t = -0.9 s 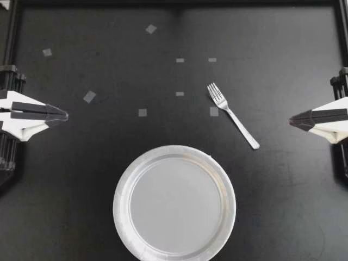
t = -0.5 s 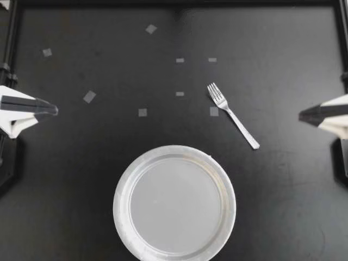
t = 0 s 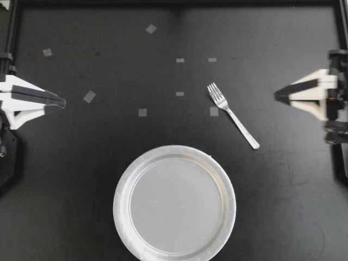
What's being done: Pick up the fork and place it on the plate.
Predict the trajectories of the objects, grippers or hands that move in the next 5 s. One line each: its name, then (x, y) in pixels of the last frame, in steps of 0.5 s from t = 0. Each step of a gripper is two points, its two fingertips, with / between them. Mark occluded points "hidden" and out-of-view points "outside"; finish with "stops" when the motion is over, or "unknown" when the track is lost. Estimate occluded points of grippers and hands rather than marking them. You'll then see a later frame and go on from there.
silver fork: (232, 115) (232, 115) (232, 115) (232, 115) (231, 115) (225, 111) (204, 90) (188, 86) (171, 82) (171, 88) (173, 89)
left gripper: (66, 102)/(65, 105) (67, 110)/(66, 115) (70, 107)/(70, 128) (71, 109)/(71, 133) (71, 111)/(71, 135) (71, 110)/(71, 134) (78, 101)/(76, 128) (112, 100)/(111, 128) (146, 99)/(145, 128) (161, 100)/(161, 127) (162, 108)/(164, 123)
right gripper: (275, 94)/(275, 98) (256, 96)/(254, 108) (240, 108)/(231, 116) (237, 113)/(226, 119) (234, 114)/(226, 119) (227, 111)/(224, 113) (206, 89)/(203, 93) (189, 86)/(187, 92) (171, 83)/(171, 91) (172, 89)/(171, 96) (173, 91)/(171, 99)

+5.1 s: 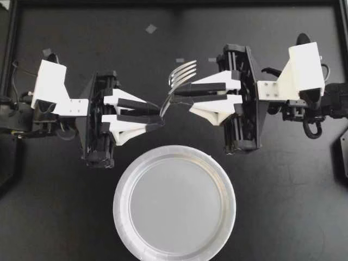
silver fork: (173, 89) (159, 93) (145, 115) (131, 150) (116, 185) (112, 184) stops
left gripper: (162, 110)/(164, 122) (142, 112)/(144, 125) (122, 129)/(124, 141) (102, 157)/(103, 165) (83, 184)/(83, 189) (79, 184)/(79, 189) (78, 184)/(78, 189) (75, 174)/(78, 192) stops
right gripper: (173, 91)/(171, 99) (199, 77)/(198, 103) (212, 73)/(211, 104) (217, 75)/(213, 104) (222, 77)/(216, 104) stops

